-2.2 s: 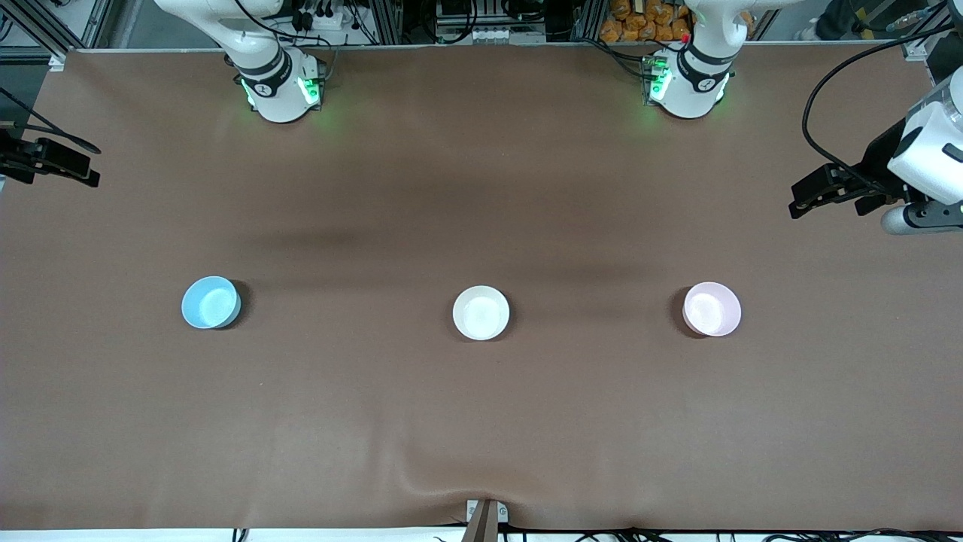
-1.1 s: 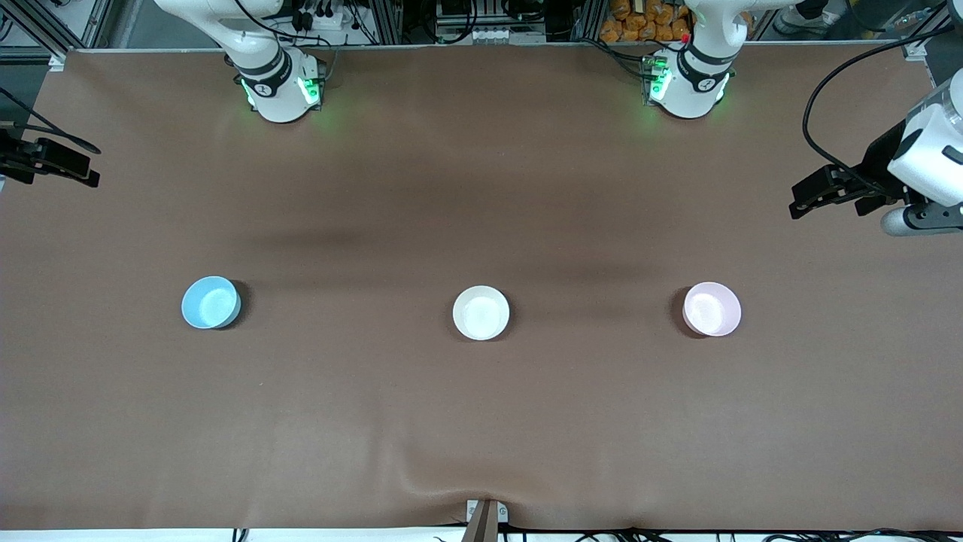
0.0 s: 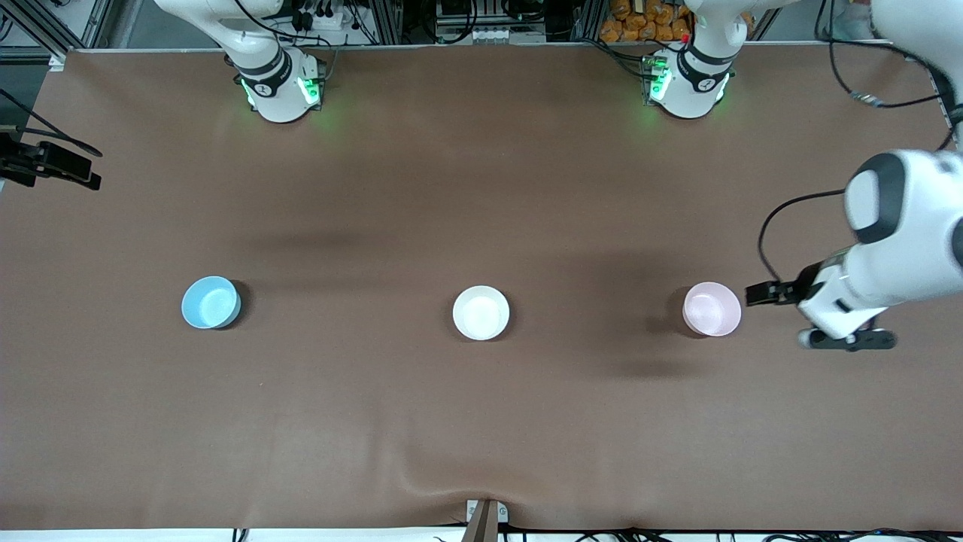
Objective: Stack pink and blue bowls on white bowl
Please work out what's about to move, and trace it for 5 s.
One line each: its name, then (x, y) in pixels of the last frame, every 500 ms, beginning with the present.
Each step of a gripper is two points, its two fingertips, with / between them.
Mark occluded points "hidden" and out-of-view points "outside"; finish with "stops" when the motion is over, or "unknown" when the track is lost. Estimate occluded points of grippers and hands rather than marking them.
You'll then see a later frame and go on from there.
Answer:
pink bowl: (712, 309) (712, 309) (712, 309) (712, 309) (716, 312) (709, 319) (671, 328) (577, 315) (520, 309) (487, 309) (477, 312)
robot's left gripper: (749, 302)/(796, 302) (724, 315)/(768, 316) (726, 318)/(767, 320) (733, 317)/(761, 320) (738, 319)/(746, 320) (733, 322)/(734, 322) (701, 328)/(702, 328) (603, 311)/(604, 311) (540, 300)/(542, 300) (509, 301)/(510, 301) (503, 309)/(504, 309)
robot's right gripper: (37, 181)/(96, 184) (40, 185)/(99, 187) (43, 187)/(102, 190) (46, 191)/(105, 193) (53, 195)/(111, 197) (55, 198)/(112, 200) (54, 199)/(112, 201) (54, 200)/(112, 203) (59, 202)/(116, 204) (62, 239)/(113, 245) (108, 282)/(152, 287)

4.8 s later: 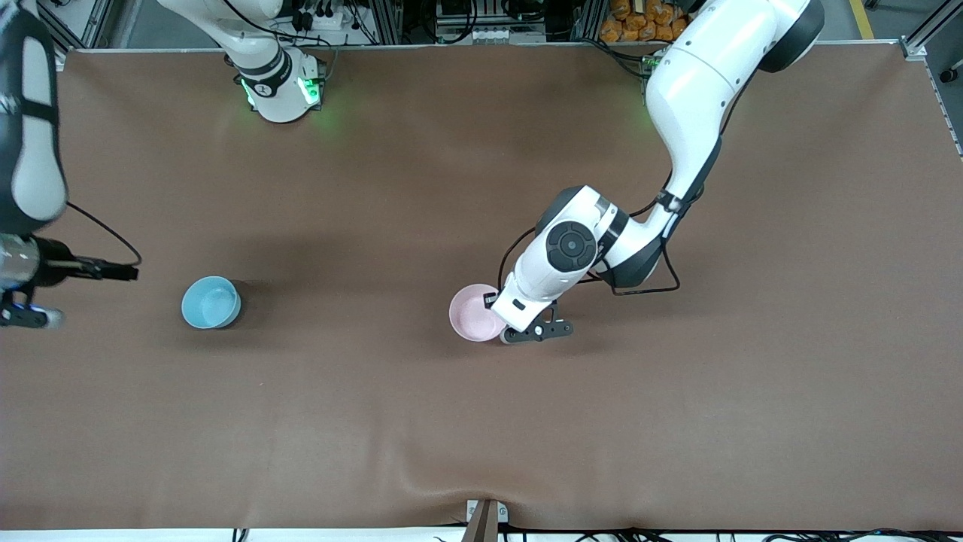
blue bowl: (211, 303) (211, 303) (211, 303) (211, 303) (211, 303) (215, 303) (252, 301) (309, 303) (382, 307) (441, 307) (477, 307)
robot's left gripper: (504, 308)/(505, 308) (499, 306)/(500, 305) (497, 303)/(498, 303) (489, 311)/(517, 308) (531, 325)/(573, 315) (624, 334)/(670, 322) (724, 308)/(779, 299) (785, 254)/(843, 245) (800, 235)/(858, 226) stops
robot's right gripper: (88, 268)/(134, 274) (128, 286)/(169, 291) (149, 285)/(188, 290) (163, 288)/(200, 292) (188, 290)/(208, 294) (196, 296)/(197, 297) (208, 293)/(209, 294) (289, 286)/(290, 287) (379, 293)/(380, 293) (447, 292)/(447, 293) (459, 291)/(460, 292)

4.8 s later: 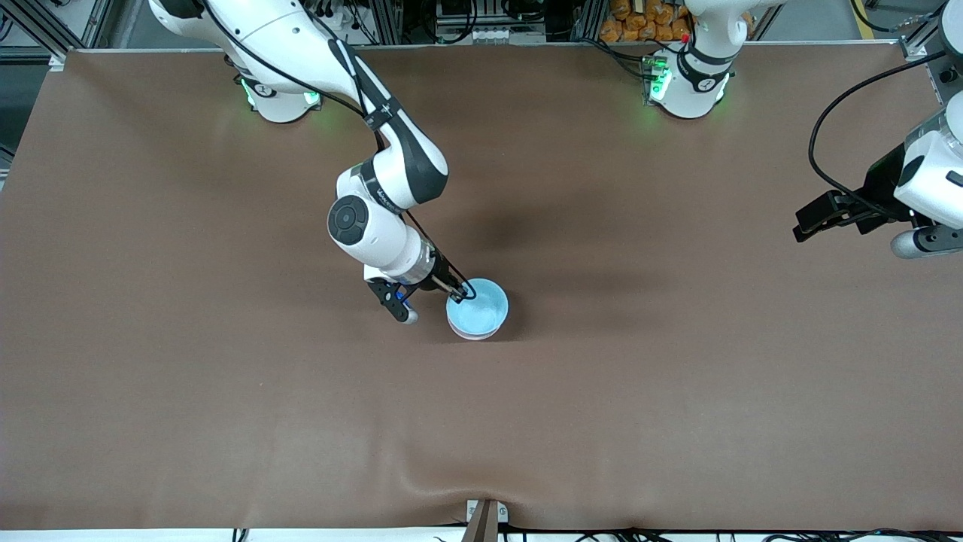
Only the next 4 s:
robot's left gripper: (798, 237)/(856, 229) (797, 237)/(855, 230) (800, 226)/(859, 219) (804, 221)/(864, 214) (807, 221)/(868, 214) stops
robot's right gripper: (462, 290)/(463, 291) (456, 289)/(457, 290) (460, 284)/(461, 285) (457, 281)/(467, 290) (424, 281)/(450, 308) (306, 283)/(342, 304) (171, 259)/(209, 276) (120, 233)/(165, 246) (84, 191)/(138, 197)

